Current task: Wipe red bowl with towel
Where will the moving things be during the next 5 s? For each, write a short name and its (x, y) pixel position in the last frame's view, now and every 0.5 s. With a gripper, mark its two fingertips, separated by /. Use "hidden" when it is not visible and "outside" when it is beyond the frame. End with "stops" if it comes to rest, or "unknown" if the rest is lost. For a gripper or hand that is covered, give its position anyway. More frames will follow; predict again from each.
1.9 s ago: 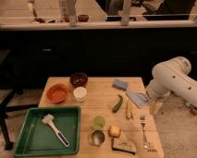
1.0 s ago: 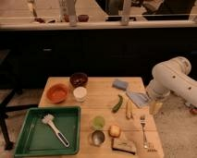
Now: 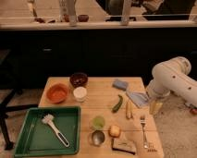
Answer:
robot's right gripper: (151, 114)/(146, 91) (151, 114)/(146, 91) (141, 107)/(140, 88) (134, 103)/(140, 86) (132, 102)/(141, 86) (135, 101)/(147, 88) (135, 100)/(147, 89) (137, 101)/(148, 90) (139, 102)/(150, 91) (143, 103)/(154, 93) (142, 104)/(152, 94)

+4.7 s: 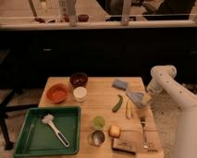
blue-grey towel: (139, 99) (138, 99) (138, 99) (137, 97) (135, 94) (130, 91) (120, 91) (111, 93) (105, 92) (97, 89) (87, 85)
robot's right gripper: (143, 104)/(154, 94) (141, 104)/(151, 94) (139, 105)/(145, 96) (141, 101)/(142, 99) (141, 96)/(141, 95) (137, 93)/(137, 92) (124, 93)/(124, 92) (114, 94)/(114, 93) (114, 94)/(114, 93) (107, 90)/(107, 89) (94, 86)/(94, 85)

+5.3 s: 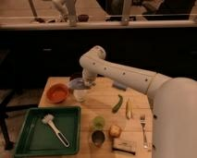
blue-grey towel: (79, 84) (78, 84) (76, 84) (64, 83) (54, 85) (54, 91) (54, 93) (54, 93) (55, 94) (52, 94) (49, 96)
robot's right gripper: (87, 84)/(87, 83) (85, 84)/(85, 83) (85, 84)/(85, 82) (70, 81)/(70, 80) (61, 83)/(60, 82) (61, 89)/(61, 88) (60, 91)/(60, 90) (60, 91)/(60, 90) (61, 92)/(60, 91) (58, 92)/(58, 91) (54, 94)/(54, 93)

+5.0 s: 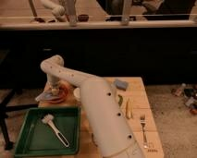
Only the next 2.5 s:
blue-grey towel: (49, 96) (56, 97) (55, 94) (56, 94) (56, 95) (57, 97)
robot's right gripper: (54, 94)/(54, 93) (62, 95)/(62, 94) (63, 93)/(62, 92) (52, 93)/(52, 92) (53, 94)/(53, 93) (64, 94)/(64, 93)

